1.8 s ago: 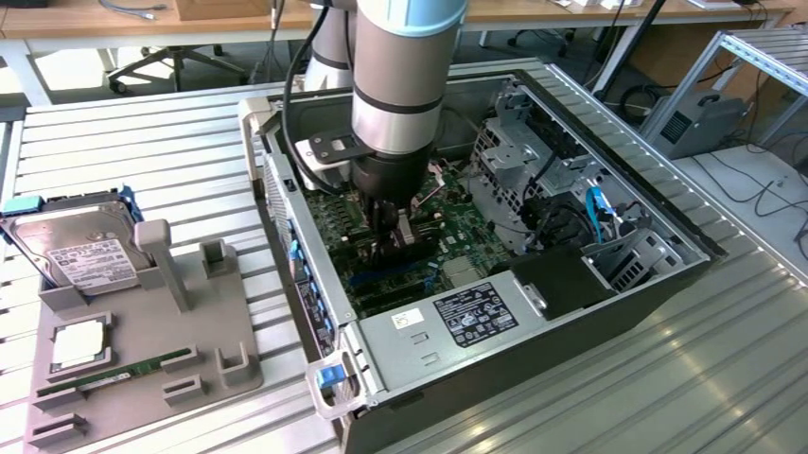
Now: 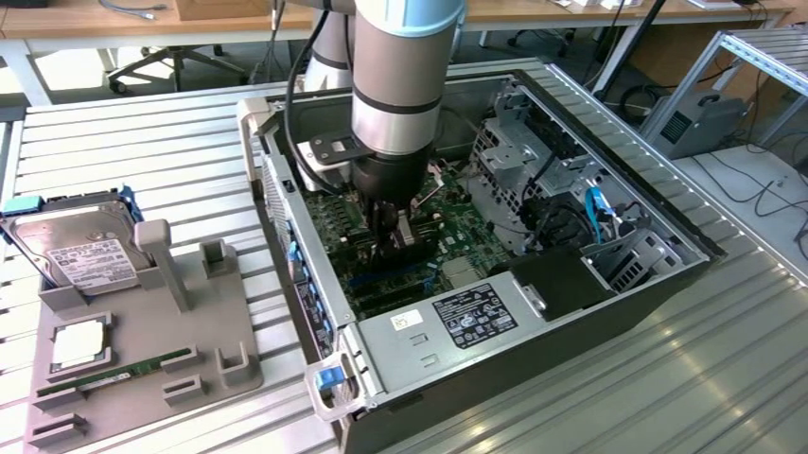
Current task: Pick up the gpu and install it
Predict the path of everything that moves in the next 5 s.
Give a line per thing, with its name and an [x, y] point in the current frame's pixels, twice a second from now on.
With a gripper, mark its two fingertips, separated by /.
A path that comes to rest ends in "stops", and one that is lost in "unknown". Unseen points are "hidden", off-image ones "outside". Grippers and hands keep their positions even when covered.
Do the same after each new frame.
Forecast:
gripper: [376, 250]/[381, 260] [376, 250]/[381, 261] [376, 250]/[381, 261] [376, 250]/[381, 261] [376, 250]/[381, 261] [375, 248]/[383, 263] [375, 246]/[383, 262] [376, 239]/[384, 254] [376, 230]/[384, 245] [375, 216]/[384, 231] [378, 214]/[381, 220]

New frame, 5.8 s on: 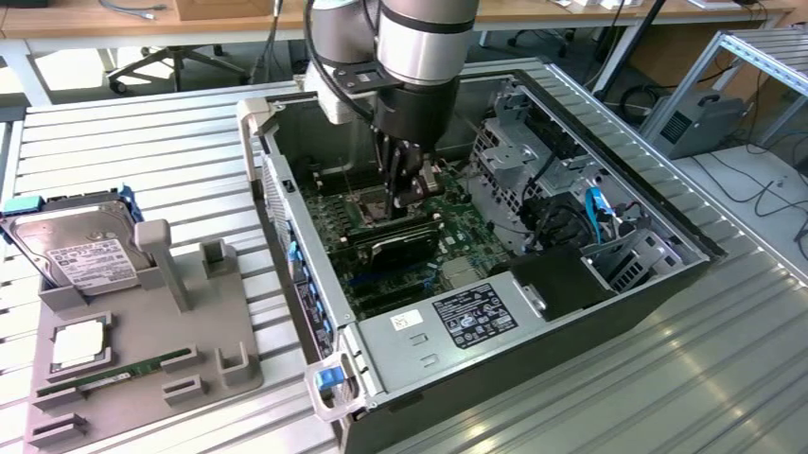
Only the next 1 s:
gripper: [393, 213]/[393, 213] [405, 210]/[405, 211] [418, 207]/[418, 207]

